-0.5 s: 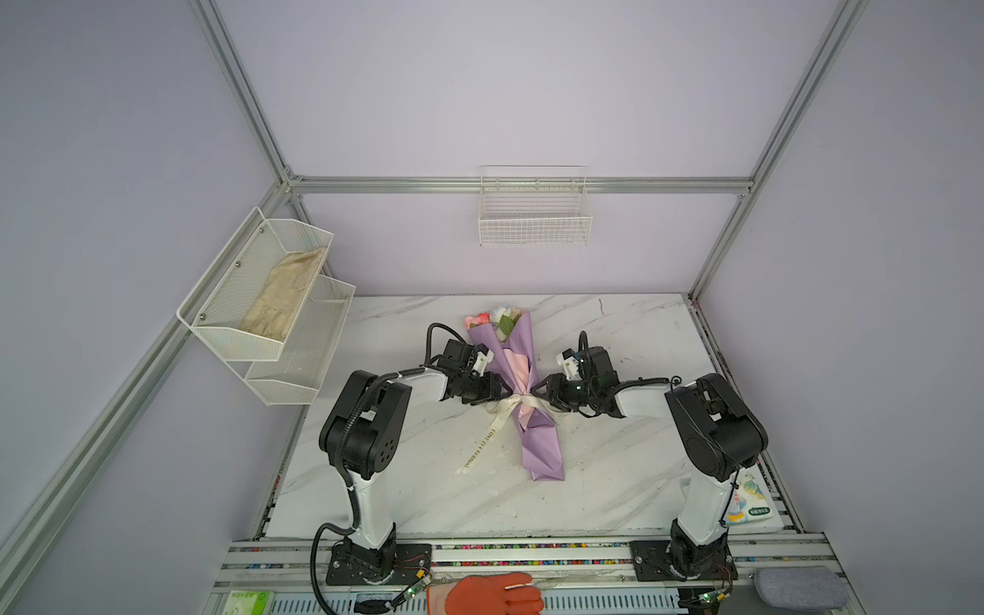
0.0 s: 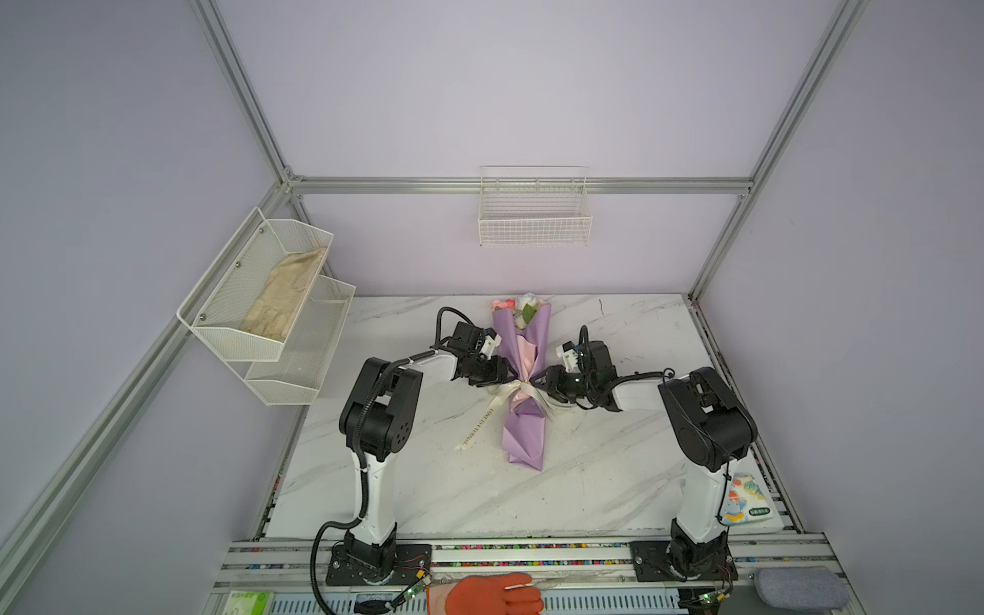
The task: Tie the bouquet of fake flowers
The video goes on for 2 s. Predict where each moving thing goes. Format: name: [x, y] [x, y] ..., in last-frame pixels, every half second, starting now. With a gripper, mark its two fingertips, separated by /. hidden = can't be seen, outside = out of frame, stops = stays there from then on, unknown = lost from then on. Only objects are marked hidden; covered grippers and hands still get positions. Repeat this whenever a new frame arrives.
robot's left gripper: [503, 379]/[518, 377] [459, 369]/[492, 370] [379, 385]/[418, 382] [381, 375]/[418, 374] [377, 375]/[414, 374]
robot's right gripper: [530, 382]/[538, 388] [616, 323]/[641, 333] [620, 361]/[650, 363] [623, 358]/[657, 359] [626, 353]/[661, 356]

